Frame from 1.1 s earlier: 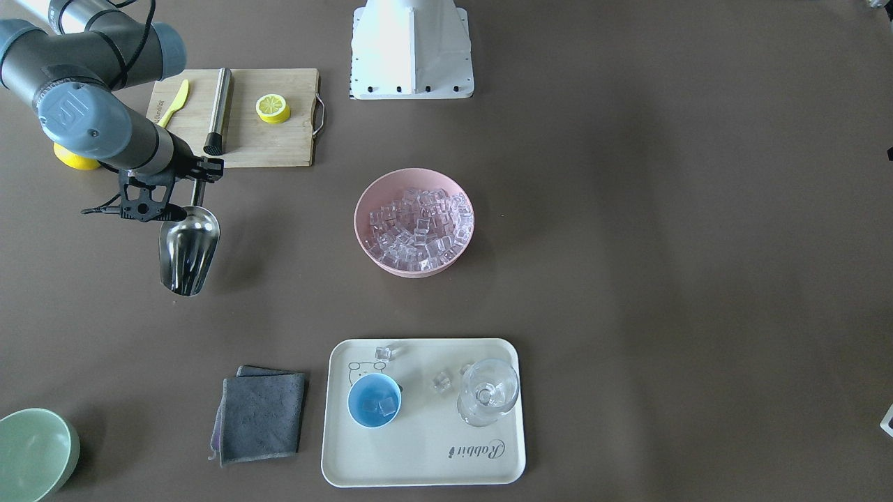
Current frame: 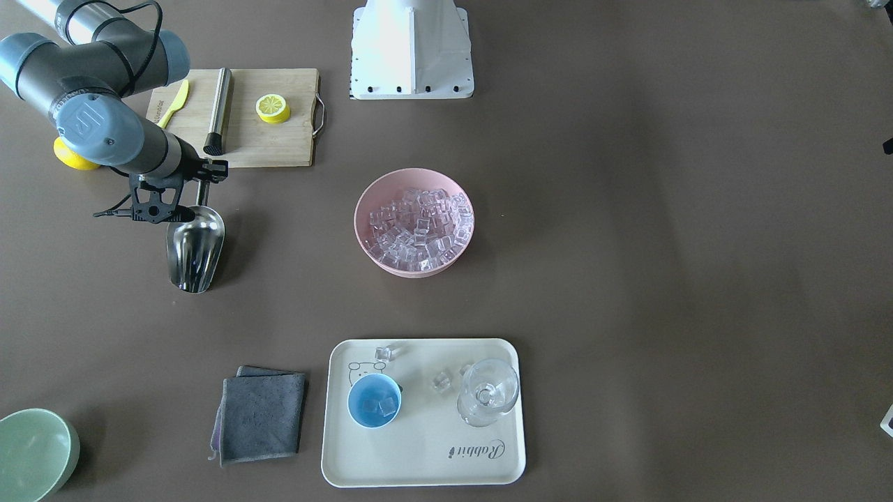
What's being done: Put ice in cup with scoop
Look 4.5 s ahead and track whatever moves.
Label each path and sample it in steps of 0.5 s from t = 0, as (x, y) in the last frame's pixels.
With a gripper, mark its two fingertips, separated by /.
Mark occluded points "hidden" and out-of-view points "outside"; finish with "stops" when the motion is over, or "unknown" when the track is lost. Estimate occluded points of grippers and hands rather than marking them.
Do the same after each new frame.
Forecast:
robot's right gripper: (220, 177)/(208, 177) (237, 177)/(190, 176) (225, 182)/(176, 181) (145, 196)/(91, 195) outside outside outside stops

